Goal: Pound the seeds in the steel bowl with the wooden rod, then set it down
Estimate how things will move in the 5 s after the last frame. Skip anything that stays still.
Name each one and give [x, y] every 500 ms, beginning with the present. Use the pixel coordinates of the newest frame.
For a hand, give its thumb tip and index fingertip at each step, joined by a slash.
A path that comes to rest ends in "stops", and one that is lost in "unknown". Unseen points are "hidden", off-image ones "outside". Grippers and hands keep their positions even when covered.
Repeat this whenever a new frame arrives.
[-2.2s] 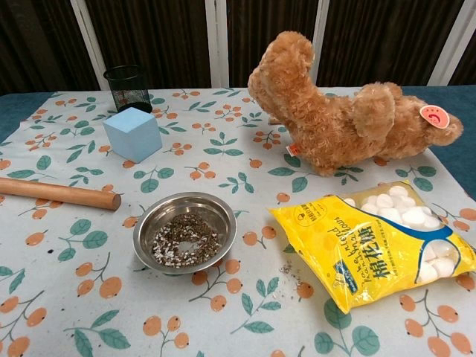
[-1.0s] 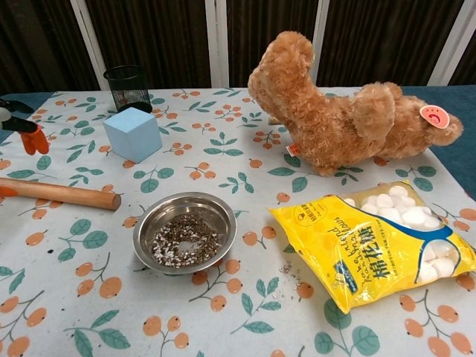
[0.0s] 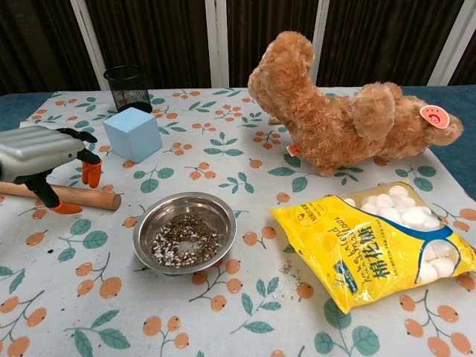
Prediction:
wooden rod: [54, 193] [54, 193] [55, 196] [60, 198] [67, 173] [74, 132] [83, 102] [141, 80] [178, 115] [184, 142] [184, 161]
robot hand with orange fingertips: [81, 210]/[94, 187] [89, 212]/[99, 191] [96, 210]/[102, 194] [107, 199]/[108, 182] [112, 161]/[111, 138] [105, 106]/[97, 80] [106, 70]/[99, 43] [148, 23]/[139, 4] [189, 61]/[181, 46] [198, 96]/[189, 75] [200, 121]/[192, 99]

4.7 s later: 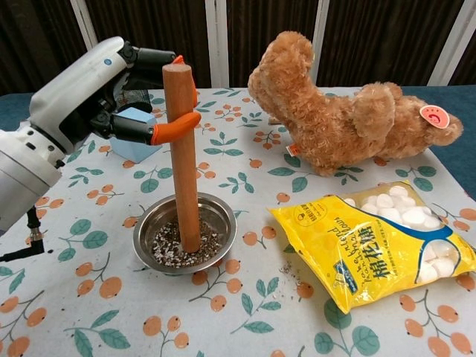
wooden rod: [184, 158] [185, 161] [197, 129] [190, 164] [191, 163] [194, 126] [190, 159] [187, 162] [190, 89] [119, 94] [41, 131]
robot hand with orange fingertips: [199, 116]/[190, 94] [202, 121]/[194, 99] [216, 86]/[207, 61] [209, 128]/[202, 104] [211, 126]/[203, 101] [213, 86]/[205, 61] [208, 123]/[200, 99] [205, 126]/[197, 103] [210, 57]/[201, 30] [140, 71]/[135, 41] [67, 117]/[67, 98]

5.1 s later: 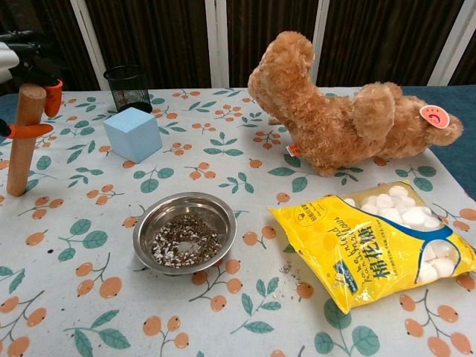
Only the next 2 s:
wooden rod: [25, 140] [29, 152] [39, 151] [87, 167] [92, 164]
robot hand with orange fingertips: [52, 128]/[54, 112] [60, 141]/[68, 133] [76, 144]/[104, 112] [82, 131]/[112, 91] [81, 126]/[110, 68]

